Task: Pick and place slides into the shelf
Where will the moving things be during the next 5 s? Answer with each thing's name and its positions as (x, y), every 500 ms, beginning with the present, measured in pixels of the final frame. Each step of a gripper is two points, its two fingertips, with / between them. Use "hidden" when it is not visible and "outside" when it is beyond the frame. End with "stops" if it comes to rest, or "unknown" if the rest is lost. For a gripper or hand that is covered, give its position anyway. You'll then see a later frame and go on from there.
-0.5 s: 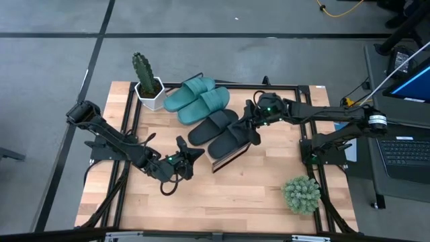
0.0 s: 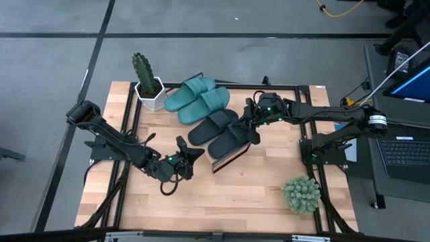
robot's left gripper: (205, 150)/(205, 150) (205, 152)/(205, 152) (205, 151)/(205, 151) (200, 137)/(200, 137) (192, 126)/(192, 126) (176, 122)/(176, 122) (175, 126)/(175, 126) (174, 129)/(174, 129) stops
robot's right gripper: (233, 125)/(233, 124) (232, 123)/(232, 123) (238, 120)/(238, 120) (250, 131)/(250, 130) (262, 141)/(262, 141) (276, 138)/(276, 137) (280, 138)/(280, 138) (276, 142)/(276, 142) (270, 146)/(270, 145) stops

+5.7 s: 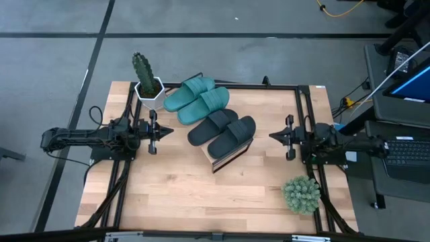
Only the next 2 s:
robot's right gripper: (270, 136)/(270, 135) (271, 126)/(271, 126) stops

